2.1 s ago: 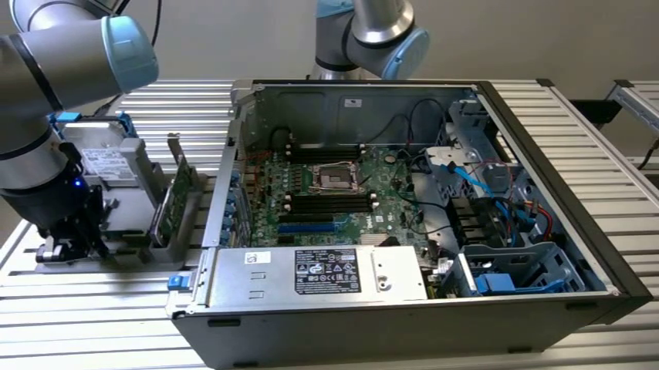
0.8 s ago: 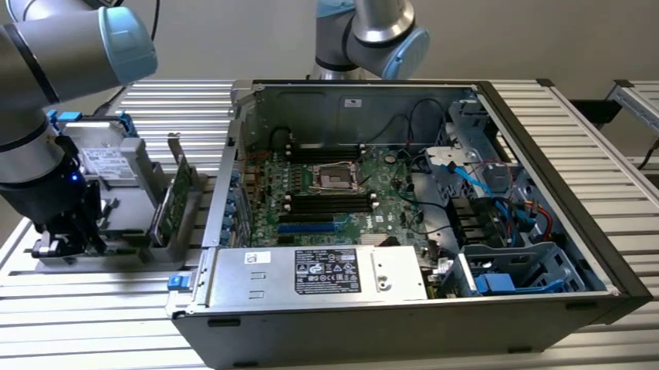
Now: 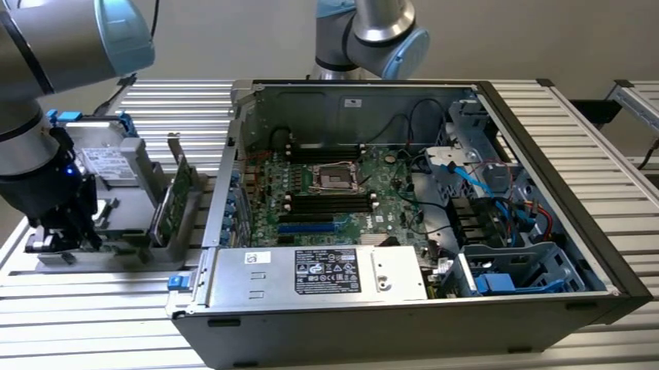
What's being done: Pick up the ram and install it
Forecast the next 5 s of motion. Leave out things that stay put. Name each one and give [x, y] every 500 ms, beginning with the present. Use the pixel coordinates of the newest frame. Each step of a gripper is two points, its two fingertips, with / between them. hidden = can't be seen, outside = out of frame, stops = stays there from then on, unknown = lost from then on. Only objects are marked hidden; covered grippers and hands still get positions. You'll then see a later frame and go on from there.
green RAM stick: [84, 246] [81, 242] [74, 235] [70, 229] [66, 221] [68, 215] [70, 210] [66, 207] [65, 202] [64, 196] [63, 191]
gripper: [91, 246]/[91, 248] [87, 243]/[86, 245] [83, 237]/[82, 239] [79, 229]/[78, 231] [76, 222]/[75, 224] [76, 214]/[75, 216] [78, 209]/[77, 211] [73, 207]/[72, 209] [72, 198]/[71, 200] [71, 185]/[69, 187] [70, 182]/[69, 184]

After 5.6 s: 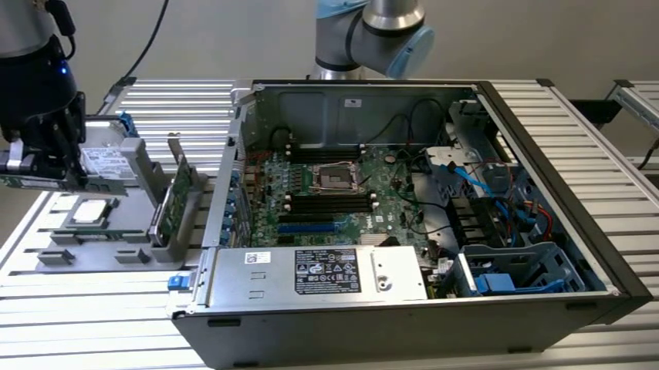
green RAM stick: [63, 184] [69, 182] [76, 181] [83, 179] [89, 177] [96, 176] [97, 173] [98, 170] [101, 167] [109, 161] [117, 156]
gripper: [75, 182]/[73, 184] [79, 180]/[78, 182] [86, 178]/[85, 180] [93, 175]/[92, 177] [100, 175]/[99, 177] [107, 175]/[106, 177] [108, 172]/[107, 174] [108, 171]/[107, 173] [112, 166]/[111, 168] [120, 162]/[120, 164] [129, 157]/[128, 159]

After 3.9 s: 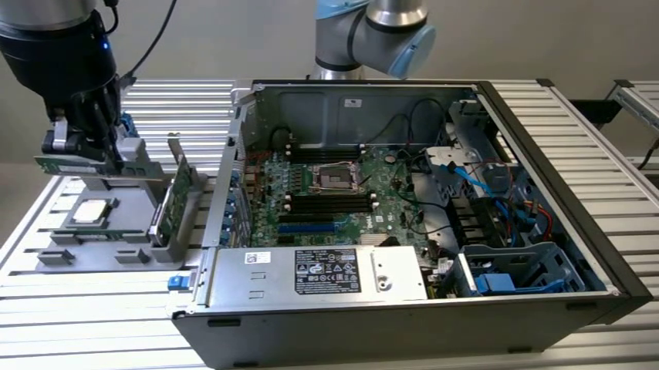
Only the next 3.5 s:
green RAM stick: [100, 168] [108, 162] [116, 157] [124, 152] [138, 149] [152, 146] [166, 142] [177, 140]
gripper: [110, 167]/[109, 170] [119, 163]/[118, 165] [127, 159]/[126, 161] [136, 151]/[135, 153] [144, 143]/[143, 145] [156, 140]/[155, 142] [171, 138]/[171, 140] [191, 138]/[191, 140]

